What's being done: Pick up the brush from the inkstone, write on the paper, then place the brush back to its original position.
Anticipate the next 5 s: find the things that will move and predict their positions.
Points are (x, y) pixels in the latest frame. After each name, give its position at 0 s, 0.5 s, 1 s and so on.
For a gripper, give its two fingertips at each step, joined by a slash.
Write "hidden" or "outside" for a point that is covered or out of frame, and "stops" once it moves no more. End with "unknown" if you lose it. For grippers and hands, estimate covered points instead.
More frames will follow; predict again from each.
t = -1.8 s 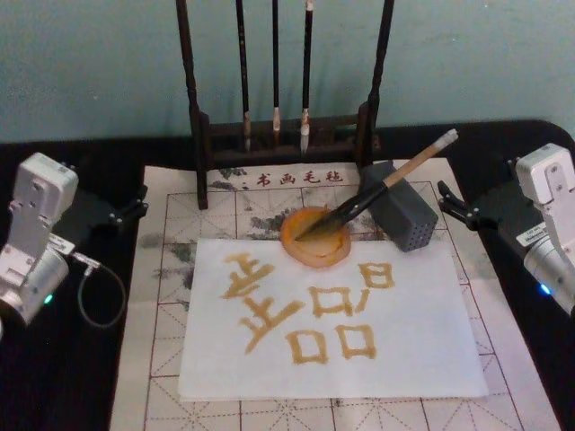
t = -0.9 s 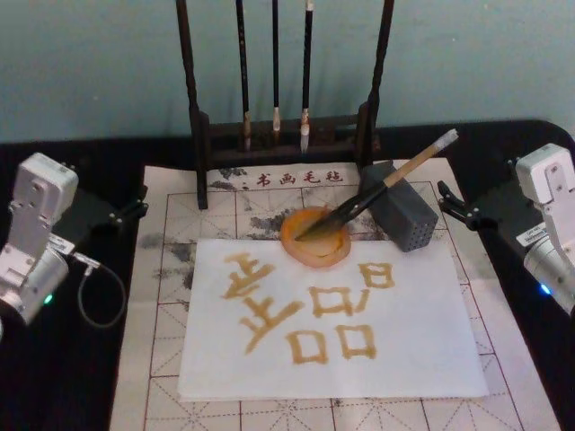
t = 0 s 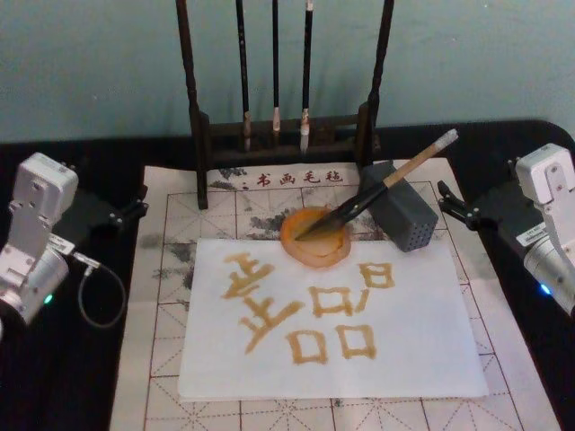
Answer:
robot's right gripper: (442, 183)/(494, 154) (442, 183)/(494, 154) (442, 183)/(494, 154) (443, 184)/(495, 156) (437, 189)/(484, 175) (430, 174)/(468, 183) (420, 157)/(451, 178) (407, 149)/(436, 174) (402, 143)/(429, 172) (400, 142)/(426, 173) (399, 143)/(424, 175)

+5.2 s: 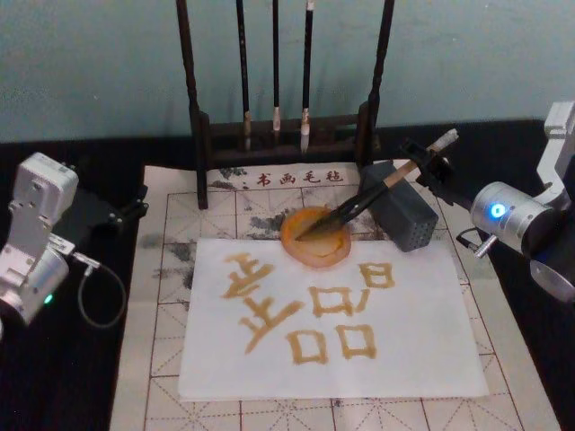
large calligraphy brush with wooden handle: (375, 190) (375, 190) (375, 190) (375, 190) (376, 188) (380, 177) (386, 172) (392, 175) (397, 180) (402, 185) (407, 189)
robot's right gripper: (399, 143)/(424, 175) (401, 144)/(423, 172) (407, 152)/(417, 165) (411, 156)/(415, 162) (411, 156)/(416, 162) (413, 137)/(418, 143) (413, 127)/(420, 130) (414, 137)/(422, 136) (411, 154)/(420, 150) (407, 165)/(415, 161) (416, 169)/(425, 164)

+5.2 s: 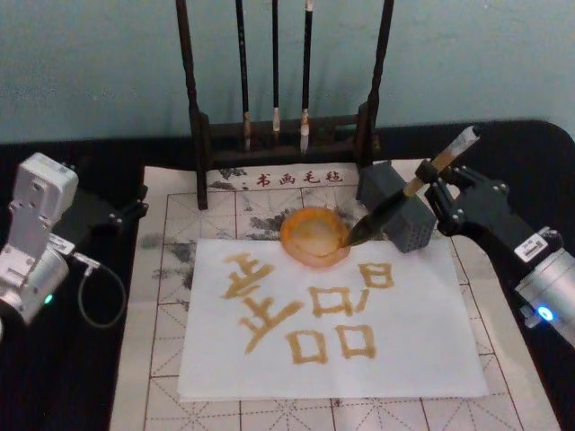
large calligraphy brush with wooden handle: (409, 191) (429, 198) (440, 220) (436, 231) (429, 239) (428, 239) (429, 240) (435, 242) (444, 241) (453, 240) (457, 231)
robot's right gripper: (426, 163)/(435, 158) (445, 165)/(454, 160) (456, 193)/(465, 187) (444, 209)/(453, 203) (439, 211)/(448, 205) (438, 211)/(447, 205) (438, 213)/(447, 207) (447, 213)/(456, 207) (455, 214)/(465, 207) (465, 213)/(475, 207) (473, 207)/(483, 201)

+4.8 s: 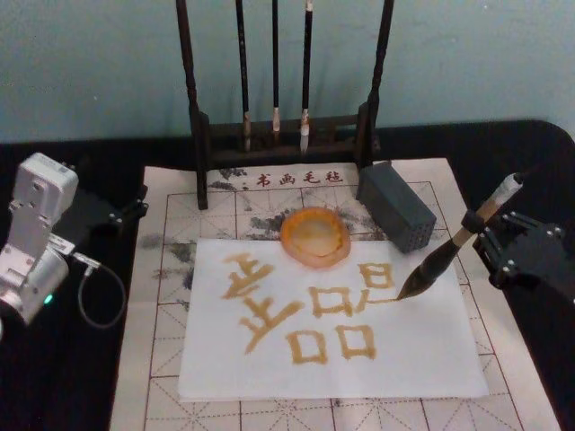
large calligraphy brush with wooden handle: (458, 240) (456, 218) (440, 178) (410, 167) (390, 169) (379, 178) (373, 186) stops
robot's right gripper: (470, 212)/(480, 206) (472, 190)/(481, 185) (464, 143)/(473, 141) (441, 126)/(447, 130) (422, 129)/(427, 135) (414, 144)/(418, 151) (409, 151)/(413, 157) (409, 152)/(413, 158) (410, 152)/(414, 159) (407, 149)/(415, 161) (401, 140)/(420, 169)

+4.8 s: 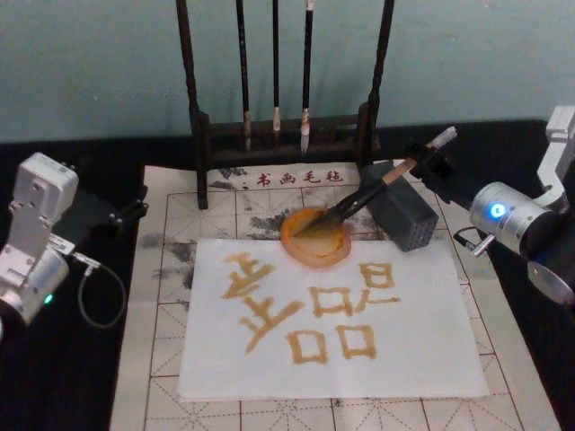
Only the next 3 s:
robot's right gripper: (403, 143)/(418, 166) (400, 138)/(422, 172) (408, 141)/(431, 173) (417, 178)/(452, 190) (401, 221)/(451, 205) stops

